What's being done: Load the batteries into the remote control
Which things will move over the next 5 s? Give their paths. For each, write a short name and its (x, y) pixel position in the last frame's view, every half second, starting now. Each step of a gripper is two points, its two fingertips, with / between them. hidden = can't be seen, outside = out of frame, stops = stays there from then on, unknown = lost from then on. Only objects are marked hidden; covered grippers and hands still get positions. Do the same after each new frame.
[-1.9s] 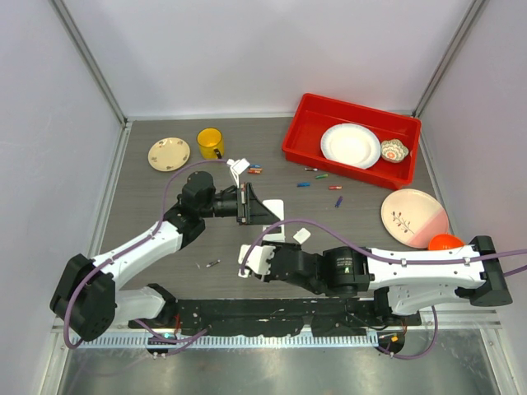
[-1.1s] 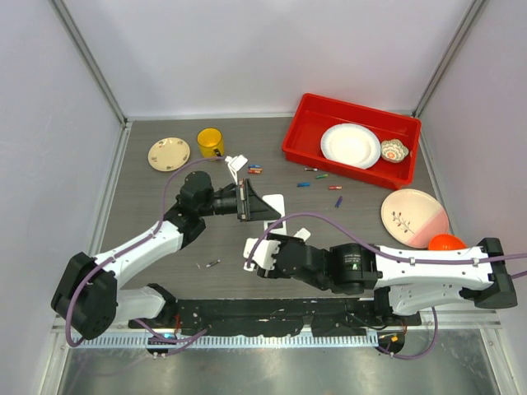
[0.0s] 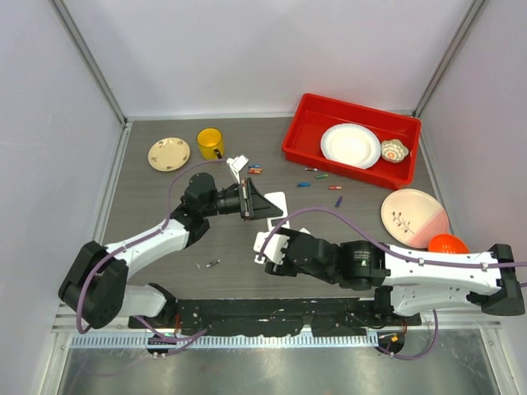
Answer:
white remote control: (279, 217) (279, 215) (280, 213) (280, 211) (280, 211) (281, 223) (280, 231) (277, 229) (273, 227) (272, 224) (268, 228)
robot's left gripper: (282, 214)/(283, 213) (283, 212)/(284, 211) (283, 209)/(284, 208) (283, 207)/(284, 206) (283, 207)/(284, 206) (286, 225)/(287, 224) (286, 226)/(287, 225) (279, 227)/(280, 226) (275, 219)/(275, 218) (274, 215)/(274, 215) (273, 215)/(273, 214)
robot's right gripper: (275, 255)/(281, 234) (277, 253)/(284, 232) (276, 252)/(284, 228) (275, 251)/(284, 226) (275, 251)/(284, 225) (264, 217)/(285, 191) (274, 212)/(298, 190) (284, 214)/(309, 207) (277, 228)/(293, 224) (276, 225)/(281, 224) (271, 230)/(273, 229)

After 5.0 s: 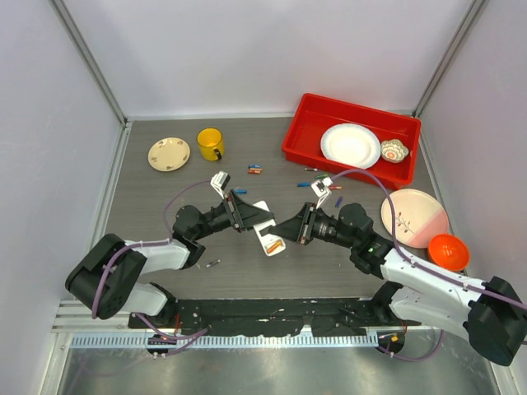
white remote control: (268, 229) (268, 229) (267, 229) (266, 227) (260, 210) (250, 208) hidden hidden (239, 213) (236, 229) (234, 241)
orange battery: (274, 246) (274, 246) (275, 246) (274, 243) (268, 224) (255, 223) (260, 230) (282, 234) (296, 235) stops
robot's left gripper: (274, 215)/(273, 214) (278, 220)/(277, 218) (276, 222)/(276, 220) (275, 221)/(275, 220) (266, 203)/(268, 203) (240, 210)/(244, 209) (250, 205)/(255, 205) (248, 201)/(253, 202) (246, 215)/(250, 215) (242, 230)/(243, 231) (240, 231)/(242, 232)
robot's right gripper: (271, 230)/(272, 230) (271, 231)/(272, 230) (272, 229)/(274, 229) (272, 230)/(278, 229) (290, 215)/(306, 211) (300, 225)/(318, 222) (302, 231)/(320, 229) (303, 232)/(320, 230) (296, 221)/(310, 219) (293, 224)/(301, 222) (291, 227)/(299, 225)

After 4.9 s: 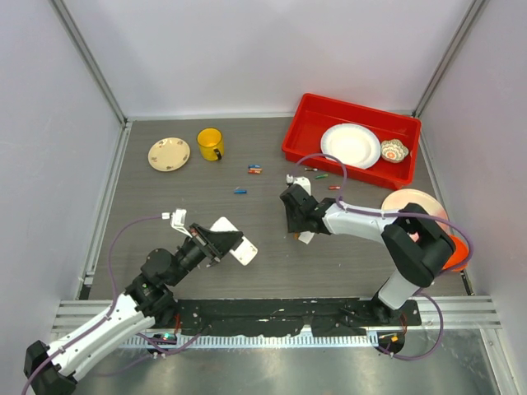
white remote control: (234, 241) (233, 240) (231, 239) (225, 238) (221, 238) (221, 240) (221, 242) (216, 239) stops
orange battery: (296, 235) (289, 233) (279, 227) hidden hidden hidden (256, 202) hidden hidden hidden hidden
robot's left gripper: (240, 231)/(241, 231) (240, 232)/(242, 232) (236, 228)/(238, 228) (226, 225)/(228, 225) (224, 228)/(226, 228) (225, 228)/(226, 228) (225, 232)/(227, 232) (220, 229)/(222, 229) stops
robot's right gripper: (291, 226)/(299, 225) (291, 226)/(293, 226) (284, 220)/(285, 221) (281, 220)/(282, 221) (278, 221)/(280, 225) (268, 212)/(282, 222) (260, 202)/(275, 198) (243, 192)/(260, 185) (243, 197)/(261, 187) stops

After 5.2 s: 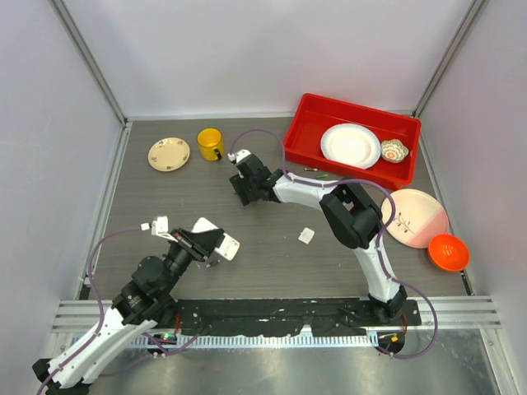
white remote control: (216, 239) (216, 239) (218, 239) (223, 239) (224, 239) (224, 240) (224, 241) (223, 241) (223, 241) (223, 241) (234, 240)
robot's left gripper: (219, 229)/(221, 228) (219, 229)/(221, 228) (222, 228)/(224, 228) (228, 229)/(230, 229) (228, 229)/(230, 229) (228, 229)/(230, 229) (228, 230)/(231, 230) (227, 231)/(229, 231) (227, 231)/(229, 231) (227, 232)/(230, 231) (231, 233)/(233, 232)
robot's right gripper: (244, 198)/(258, 189) (244, 197)/(254, 191) (270, 209)/(282, 212) (274, 222)/(286, 226) (272, 226)/(284, 226) (270, 227)/(285, 226) (268, 219)/(285, 214) (268, 226)/(280, 216) (271, 229)/(279, 221) (275, 225)/(278, 222) (278, 223)/(279, 222)

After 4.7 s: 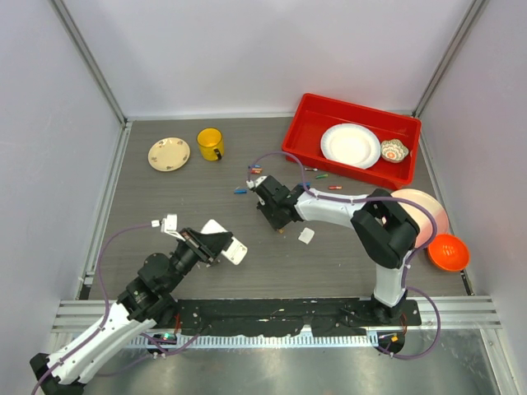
white remote control: (224, 242) (243, 239) (257, 235) (261, 237) (264, 239) stops
orange battery: (279, 228) (284, 211) hidden hidden hidden hidden hidden hidden hidden hidden hidden
robot's left gripper: (228, 232)/(230, 232) (242, 236)/(245, 235) (275, 220)/(276, 219) (281, 229)/(281, 228) (276, 239)/(277, 238) stops
robot's right gripper: (276, 225)/(278, 223) (281, 205)/(282, 204) (289, 218)/(290, 217) (272, 251)/(272, 250) (261, 259)/(261, 258) (257, 259)/(257, 258) (256, 262)/(256, 261) (256, 265)/(256, 264) (255, 269)/(255, 263) (255, 268)/(256, 259) (255, 270)/(257, 256)

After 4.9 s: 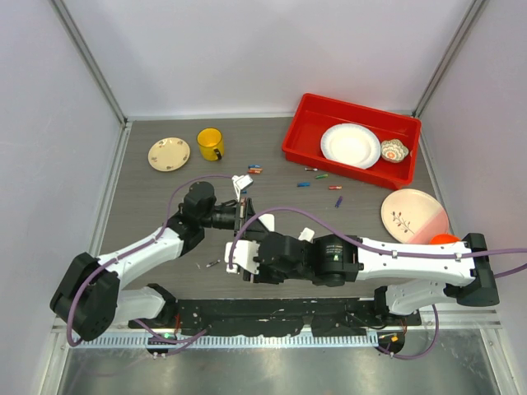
white remote control: (264, 240) (264, 240) (264, 240) (264, 240) (266, 230) (266, 225) stops
orange battery: hidden hidden hidden (265, 262) (270, 252) (271, 247) hidden hidden hidden hidden hidden
robot's left gripper: (275, 240)/(275, 239) (274, 239)/(275, 239) (274, 240)/(275, 239) (275, 238)/(276, 237) (275, 225)/(276, 224) (275, 219)/(276, 219) stops
robot's right gripper: (255, 269)/(257, 256) (255, 265)/(258, 247) (256, 261)/(260, 243) (261, 236)/(278, 213) (271, 234)/(292, 225) (265, 240)/(282, 232) (263, 247)/(281, 237) stops

